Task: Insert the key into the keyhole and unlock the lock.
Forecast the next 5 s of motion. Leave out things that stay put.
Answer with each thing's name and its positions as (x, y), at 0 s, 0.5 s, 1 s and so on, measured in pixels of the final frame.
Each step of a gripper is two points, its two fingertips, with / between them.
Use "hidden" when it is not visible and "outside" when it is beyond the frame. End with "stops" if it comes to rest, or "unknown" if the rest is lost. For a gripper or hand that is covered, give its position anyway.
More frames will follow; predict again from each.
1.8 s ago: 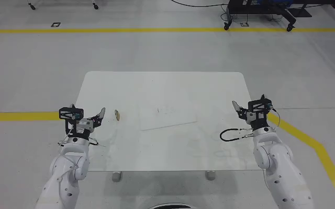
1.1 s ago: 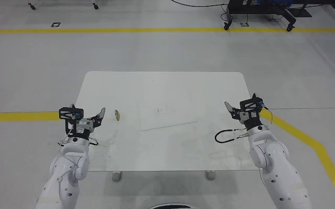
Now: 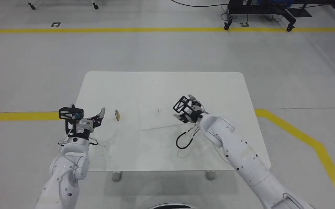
small silver key: (158, 110) (158, 110) (158, 110) hidden hidden hidden hidden hidden (169, 104) (169, 106) (169, 109)
clear plastic plate: (167, 109) (167, 109) (167, 109) (167, 105) (170, 105) (174, 107) (174, 108) (173, 108) (174, 107) (177, 109) (177, 111)
robot's left gripper: (73, 106)/(107, 109) (73, 106)/(107, 109) (73, 106)/(107, 109) (73, 106)/(107, 109) (73, 106)/(107, 109) (78, 105)/(111, 110) (108, 101)/(135, 116) (131, 104)/(152, 123) (136, 105)/(157, 123) (133, 101)/(155, 119) (137, 102)/(159, 119)
robot's right gripper: (173, 117)/(192, 96) (159, 119)/(175, 98) (153, 117)/(164, 103) (158, 107)/(158, 107) (164, 99)/(164, 99) (166, 102)/(166, 102) (165, 107)/(165, 106) (164, 106)/(164, 106) (164, 105)/(164, 105) (173, 104)/(173, 104) (167, 108)/(167, 108)

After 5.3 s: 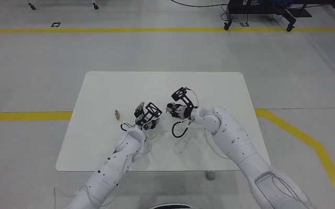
small silver key: (167, 110) (170, 108) (173, 106) (168, 104) (162, 104) (161, 104) (160, 104) (160, 105) (159, 108) (159, 109) (163, 106)
robot's left gripper: (140, 103)/(160, 120) (140, 100)/(162, 117) (139, 96)/(164, 112) (143, 103)/(148, 117) (154, 102)/(152, 106) (159, 105)/(158, 109) (158, 105)/(158, 105) (157, 103)/(157, 104) (156, 105)/(156, 105) (157, 107)/(157, 107) (145, 98)/(146, 103)
robot's right gripper: (166, 108)/(166, 108) (172, 104)/(172, 104) (176, 103)/(177, 102) (169, 101)/(169, 101) (162, 102)/(162, 102) (162, 101)/(161, 101) (161, 102)/(161, 102) (159, 107)/(159, 107) (161, 109)/(160, 105) (159, 109)/(159, 108) (164, 105)/(164, 105)

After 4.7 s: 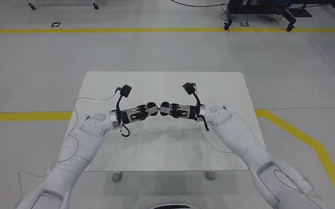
small silver key: (159, 109) (166, 104) (172, 99) (175, 97) stops
brass padlock: hidden hidden (117, 115) (119, 114) (120, 112) (120, 113) (119, 114) (118, 116) (119, 116) (127, 114) (137, 112)
robot's left gripper: (158, 107)/(158, 107) (124, 97)/(132, 104) (99, 111)/(124, 113) (115, 112)/(124, 113) (117, 112)/(118, 112) (115, 110)/(123, 111) (120, 112)/(121, 112) (118, 113)/(123, 114) (120, 117)/(120, 117) (126, 110)/(127, 110) (136, 108)/(136, 108)
robot's right gripper: (159, 109)/(159, 109) (178, 94)/(178, 94) stops

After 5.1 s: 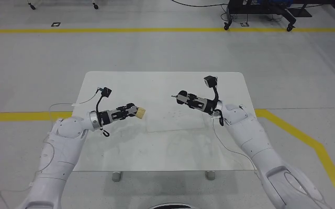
small silver key: (175, 97) (162, 96) (152, 102) (141, 103) (145, 97) (151, 92) (151, 87) (147, 88) (145, 92) (146, 93) (151, 92)
brass padlock: (138, 112) (146, 105) (143, 100) (144, 96) (143, 95) (145, 98) (148, 102) (148, 102) (143, 103) (139, 103) (139, 101)
robot's left gripper: (137, 108)/(137, 108) (144, 101)/(144, 100) (142, 97)/(141, 96) (142, 92)/(142, 92) (141, 95)/(141, 94) (143, 99)/(143, 98) (148, 103)/(148, 103) (148, 104)/(148, 104) (144, 99)/(144, 99) (143, 97)/(143, 97) (143, 95)/(143, 95)
robot's right gripper: (176, 96)/(176, 96) (163, 96)/(163, 96) (154, 101)/(154, 101) (141, 104)/(141, 104) (146, 96)/(146, 96) (153, 92)/(153, 92) (154, 84)/(154, 84) (149, 88)/(149, 88) (147, 91)/(147, 91) (148, 92)/(148, 92) (153, 92)/(154, 92)

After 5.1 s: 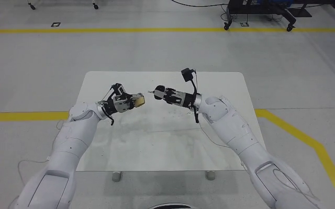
small silver key: (151, 92) (161, 93) (172, 96) (173, 98) (167, 101) (164, 103) (164, 105) stops
brass padlock: (139, 101) (149, 103) (154, 105) (158, 103) (159, 103) stops
robot's left gripper: (143, 95)/(143, 95) (153, 98)/(153, 98) (159, 101)/(159, 101) (161, 101)/(161, 101) stops
robot's right gripper: (153, 92)/(153, 91) (163, 93)/(163, 92) (173, 96)/(173, 96) (173, 98)/(173, 98) (168, 104)/(168, 104) (167, 104)/(167, 104) (167, 105)/(167, 104) (166, 105)/(166, 105) (166, 107)/(166, 106) (166, 106)/(166, 106) (169, 106)/(170, 105)

